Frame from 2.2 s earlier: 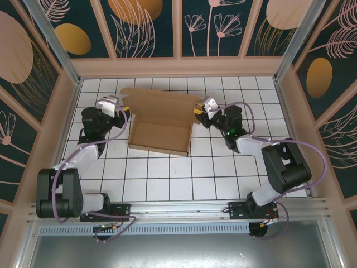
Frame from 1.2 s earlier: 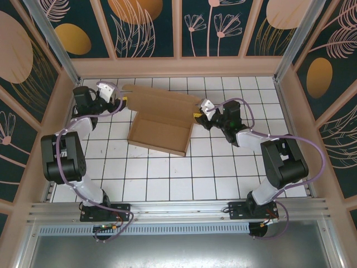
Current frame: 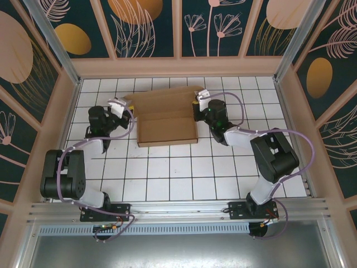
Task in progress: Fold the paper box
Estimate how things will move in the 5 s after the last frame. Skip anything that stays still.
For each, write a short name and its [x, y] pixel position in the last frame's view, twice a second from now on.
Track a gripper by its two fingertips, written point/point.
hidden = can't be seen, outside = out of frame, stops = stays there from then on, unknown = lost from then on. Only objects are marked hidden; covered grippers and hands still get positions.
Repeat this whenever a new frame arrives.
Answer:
brown cardboard box: [166, 117] [161, 121] [162, 125] [161, 128] [160, 132] [160, 135] [160, 135] [161, 135] [162, 134] stops
robot's left gripper: [132, 106]/[133, 106] [128, 107]/[128, 107] [130, 113]/[131, 112] [130, 115]/[131, 115] [130, 118]/[131, 118] [129, 122]/[129, 122] [125, 123]/[126, 123] [128, 123]/[128, 123] [131, 122]/[131, 122] stops
robot's right gripper: [194, 102]/[195, 102] [188, 107]/[188, 107] [190, 110]/[191, 110] [191, 114]/[191, 114] [191, 119]/[191, 119] [191, 123]/[192, 123] [189, 130]/[196, 129] [201, 126]/[208, 126] [224, 100]/[230, 101] [211, 121]/[211, 121] [191, 124]/[191, 124]

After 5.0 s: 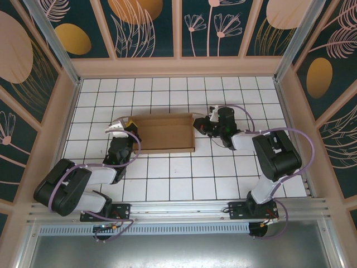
brown cardboard box: [163, 133] [163, 134] [163, 134] [163, 134] [163, 134] [161, 136] [160, 138] [159, 138] [158, 139] [158, 139] [160, 136]
robot's left gripper: [131, 122]/[132, 122] [132, 123]/[132, 123] [131, 123]/[131, 123] [131, 123]/[131, 123] [131, 123]/[131, 123] [131, 123]/[131, 123] [129, 123]/[129, 123] [129, 123]/[129, 123] [128, 123]/[128, 123] [127, 125]/[127, 125] [127, 135]/[133, 133]
robot's right gripper: [191, 123]/[191, 124] [196, 130]/[196, 130] [207, 112]/[211, 115] [197, 106]/[204, 115] [190, 111]/[195, 119] [187, 117]/[192, 124] [185, 119]/[190, 126] [184, 118]/[188, 128] [184, 118]/[187, 127] [185, 125]/[187, 129] [187, 126]/[189, 128]

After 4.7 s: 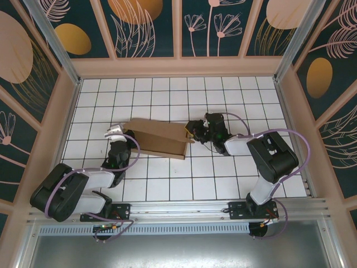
brown cardboard box: [158, 138] [161, 135] [162, 134] [162, 134] [162, 134] [164, 135] [167, 136] [170, 137] [171, 133] [172, 130] [174, 128]
robot's left gripper: [127, 128]/[128, 128] [127, 137]/[134, 135] [129, 142]/[134, 141] [113, 127]/[114, 126] [135, 111]/[136, 111] [144, 129]/[144, 129] [147, 134]/[147, 134] [138, 114]/[145, 112] [136, 131]/[143, 129] [142, 126]/[143, 125] [145, 123]/[145, 123]
robot's right gripper: [185, 126]/[187, 130] [188, 124]/[191, 127] [195, 118]/[200, 122] [183, 108]/[183, 108] [173, 130]/[173, 130] [180, 140]/[180, 140] [190, 137]/[190, 137] [196, 128]/[206, 129] [195, 135]/[202, 135] [201, 127]/[211, 132] [200, 127]/[206, 134]

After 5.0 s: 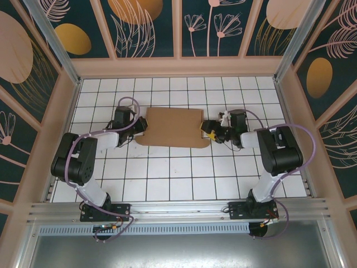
brown cardboard box: [174, 128] [173, 128] [172, 128] [167, 130] [170, 127] [169, 125] [166, 126] [163, 128] [163, 126] [162, 125] [165, 124]
robot's left gripper: [145, 123]/[145, 123] [144, 123]/[144, 123] [143, 121]/[143, 121] [140, 119]/[140, 119] [141, 119]/[141, 119] [140, 119]/[140, 119] [138, 119]/[138, 119] stops
robot's right gripper: [200, 127]/[206, 134] [198, 126]/[205, 132] [195, 125]/[200, 131] [196, 128]/[196, 136] [199, 125]/[205, 132] [195, 123]/[201, 131] [190, 124]/[194, 129] [190, 127]/[192, 135] [185, 124]/[190, 130] [188, 121]/[188, 129] [176, 121]/[180, 126]

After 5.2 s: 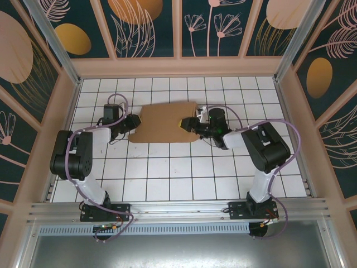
brown cardboard box: [166, 123] [177, 130] [175, 125] [170, 119] [164, 114] [164, 114] [167, 115] [177, 114] [177, 116] [175, 115] [173, 115]
robot's left gripper: [137, 121]/[139, 120] [136, 135]/[140, 131] [149, 141]/[153, 130] [150, 124]/[152, 116] [147, 118]/[148, 113] [146, 118]/[147, 113] [146, 122]/[149, 115] [148, 124]/[152, 118] [158, 130]/[162, 122] [159, 129]/[164, 121] [155, 125]/[160, 118]
robot's right gripper: [179, 124]/[183, 129] [188, 132]/[191, 138] [187, 128]/[188, 135] [182, 123]/[182, 129] [179, 122]/[178, 129] [187, 116]/[185, 123] [191, 120]/[191, 124] [199, 121]/[201, 123] [199, 122]/[202, 124] [195, 122]/[197, 125] [188, 123]/[188, 127]

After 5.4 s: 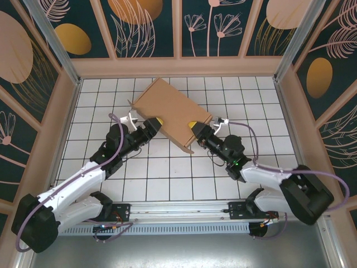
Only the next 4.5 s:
brown cardboard box: [171, 114] [173, 116] [175, 118] [177, 119] [174, 118] [172, 117] [171, 117] [176, 120] [181, 123] [178, 123]
robot's left gripper: [155, 127]/[161, 120] [153, 132]/[162, 125] [157, 128]/[164, 121] [160, 129]/[167, 122] [158, 126]/[164, 119] [157, 121]/[159, 116] [157, 122]/[159, 117] [140, 129]/[148, 125] [152, 117]/[168, 126] [163, 125]/[168, 141]
robot's right gripper: [190, 124]/[191, 127] [195, 125]/[197, 128] [197, 125]/[197, 130] [199, 124]/[199, 128] [198, 123]/[197, 128] [196, 123]/[194, 128] [194, 123]/[194, 128] [205, 120]/[205, 126] [204, 123]/[204, 130] [203, 122]/[203, 129]

